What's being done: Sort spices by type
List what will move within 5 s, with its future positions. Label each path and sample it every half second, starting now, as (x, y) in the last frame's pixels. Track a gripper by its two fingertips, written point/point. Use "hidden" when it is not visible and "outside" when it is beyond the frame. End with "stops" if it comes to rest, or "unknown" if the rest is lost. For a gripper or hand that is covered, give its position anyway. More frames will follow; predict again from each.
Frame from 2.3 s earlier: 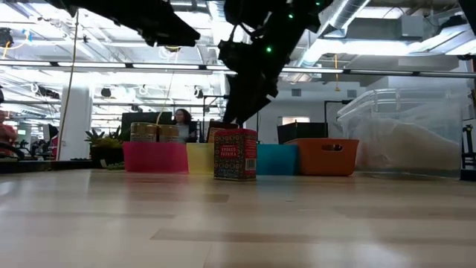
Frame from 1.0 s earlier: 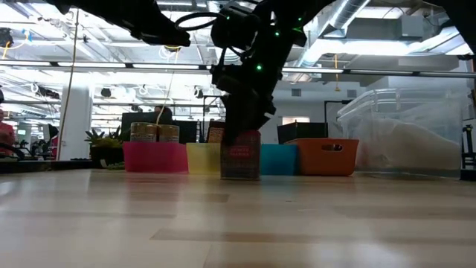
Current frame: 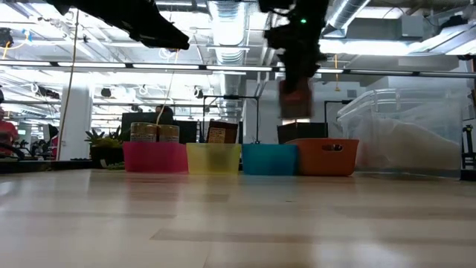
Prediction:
red smoked paprika tin: (295, 99) (316, 105) (322, 113) (326, 117) (329, 120) (332, 130) (331, 135) (330, 150) hidden hidden hidden
robot's left gripper: (189, 45)/(188, 40) (188, 47)/(187, 42) (187, 49)/(186, 45) (187, 50)/(186, 45) (186, 52)/(184, 48) (185, 53)/(183, 49) (183, 58)/(181, 54) (182, 59)/(180, 56) (182, 59)/(180, 56) (179, 45)/(176, 39) (174, 48)/(168, 36)
robot's right gripper: (289, 95)/(298, 95) (304, 109)/(315, 103) (313, 111)/(325, 105) (315, 115)/(326, 108) (319, 117)/(332, 110) (321, 133)/(334, 125) (319, 134)/(332, 128) (316, 136)/(335, 127) (324, 131)/(339, 123) (291, 69)/(303, 72) (337, 33)/(336, 46)

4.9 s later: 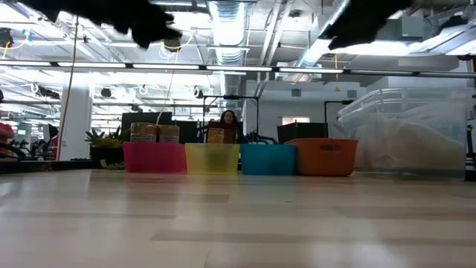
robot's left gripper: (180, 34)/(173, 21) (155, 65)/(150, 52) (139, 69)/(133, 57) (135, 96)/(128, 87) (128, 119)/(120, 111) (127, 108)/(117, 99) (125, 103)/(111, 96) (126, 100)/(115, 85) (127, 99)/(114, 89) stops
robot's right gripper: (322, 36)/(325, 48) (370, 13)/(364, 31) (379, 9)/(371, 32) (375, 13)/(366, 34) (383, 12)/(369, 36) (391, 9)/(377, 35) (392, 14)/(376, 48) (407, 26)/(383, 62) (409, 49)/(385, 80) stops

